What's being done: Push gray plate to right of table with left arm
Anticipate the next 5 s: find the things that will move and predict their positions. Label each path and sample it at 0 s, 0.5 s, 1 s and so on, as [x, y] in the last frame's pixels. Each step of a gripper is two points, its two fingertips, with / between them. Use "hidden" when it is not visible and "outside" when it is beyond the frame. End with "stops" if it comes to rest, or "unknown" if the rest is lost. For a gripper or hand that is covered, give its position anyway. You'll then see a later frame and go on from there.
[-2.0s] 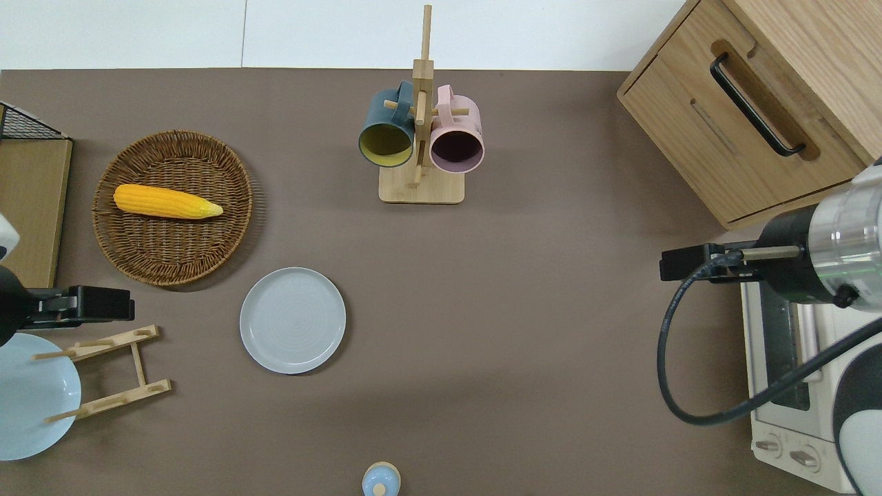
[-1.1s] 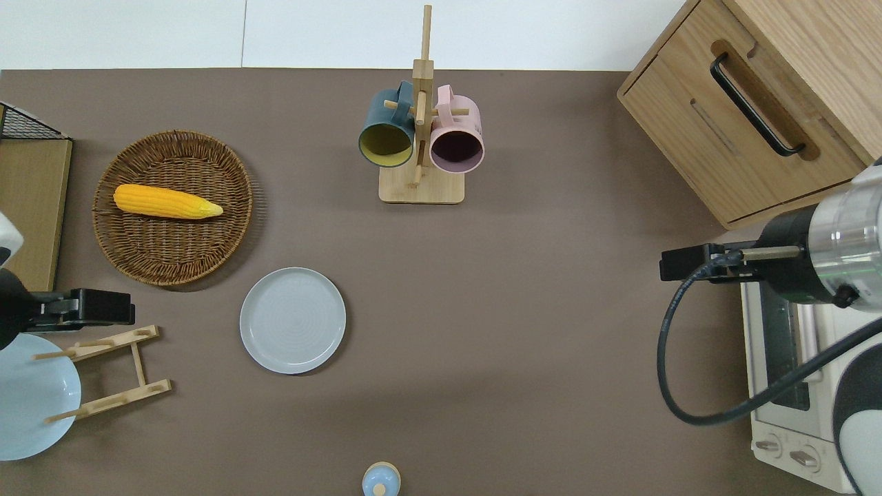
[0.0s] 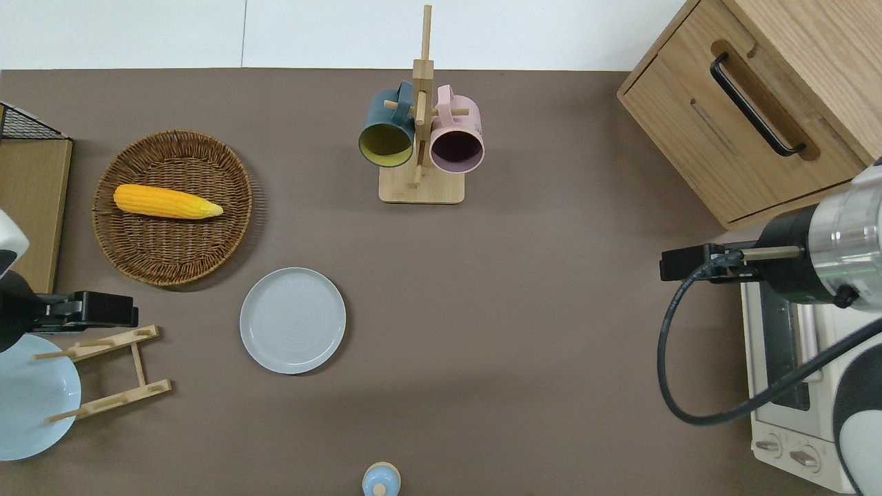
robot's left gripper: [134, 318]/[56, 326] [160, 315]/[88, 320] [184, 311]/[119, 317] [207, 316]/[147, 321] [227, 326]/[172, 333] [247, 338]/[197, 344] [257, 342]/[208, 347] [266, 340]/[219, 345] [266, 340]/[235, 344] [256, 339]/[250, 340] [259, 336]/[256, 336]

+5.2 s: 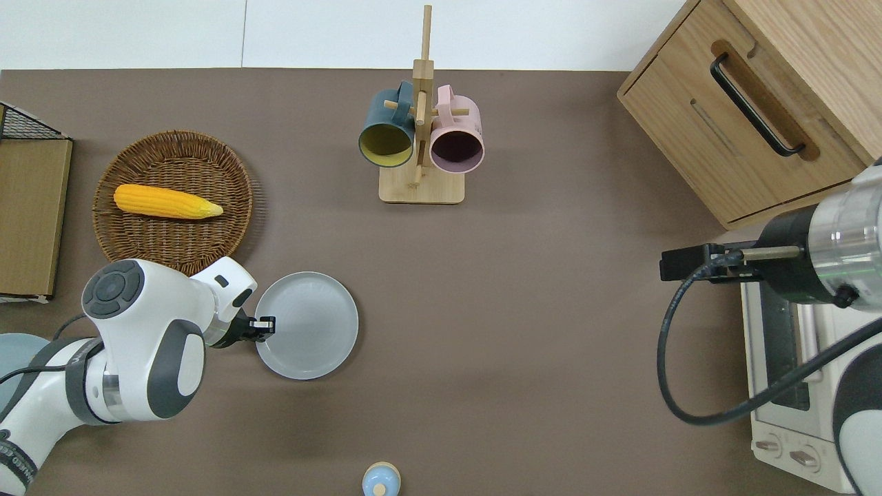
gray plate: [306, 325] [322, 329] [348, 331] [374, 333] [400, 335] [426, 337] [448, 337] [465, 336] [481, 335] [501, 335] [516, 336]
robot's left gripper: [263, 336]/[260, 337] [277, 339]/[275, 339] [306, 340]/[303, 341] [328, 343]/[326, 343] [356, 346]/[354, 347] [381, 347]/[379, 348] [402, 348]/[399, 349] [425, 345]/[422, 346] [435, 345]/[433, 346] [456, 347]/[454, 348] [471, 348]/[469, 349]

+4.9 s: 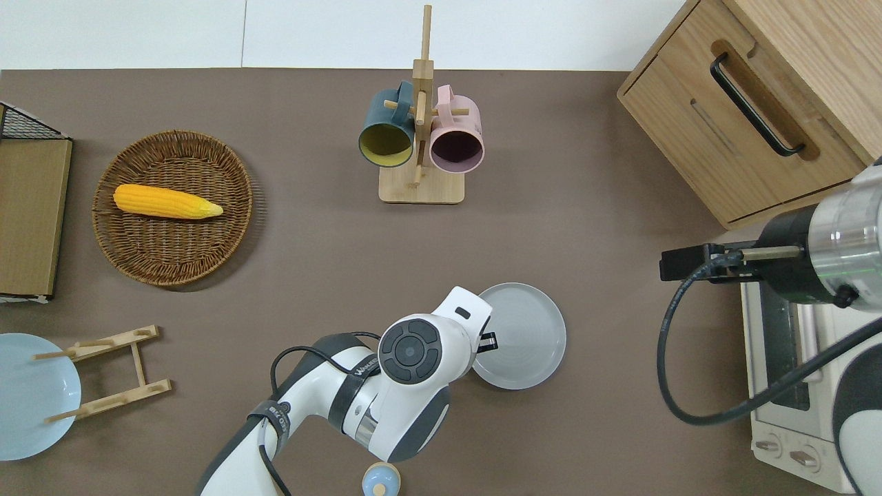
robot's left gripper: [469, 348]/[466, 349] [478, 350]/[473, 351] [496, 340]/[464, 347] [503, 340]/[455, 351] [465, 338]/[412, 345] [397, 332]/[339, 336] [310, 311]/[251, 314] [216, 294]/[153, 299] [170, 295]/[101, 301] [141, 299]/[63, 305] [139, 299]/[61, 305]

